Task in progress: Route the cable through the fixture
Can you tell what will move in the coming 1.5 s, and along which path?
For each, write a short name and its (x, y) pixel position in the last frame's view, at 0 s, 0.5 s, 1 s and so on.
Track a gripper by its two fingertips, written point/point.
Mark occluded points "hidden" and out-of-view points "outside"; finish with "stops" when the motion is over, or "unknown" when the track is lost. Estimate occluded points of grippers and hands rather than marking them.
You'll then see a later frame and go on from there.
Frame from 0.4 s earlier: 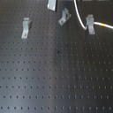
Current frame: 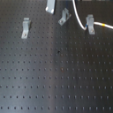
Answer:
white cable with colored bands: (87, 26) (82, 32) (81, 30) (79, 29)
robot gripper: outside (62, 5)/(63, 4) (61, 6)/(62, 5) (59, 7)/(60, 5)

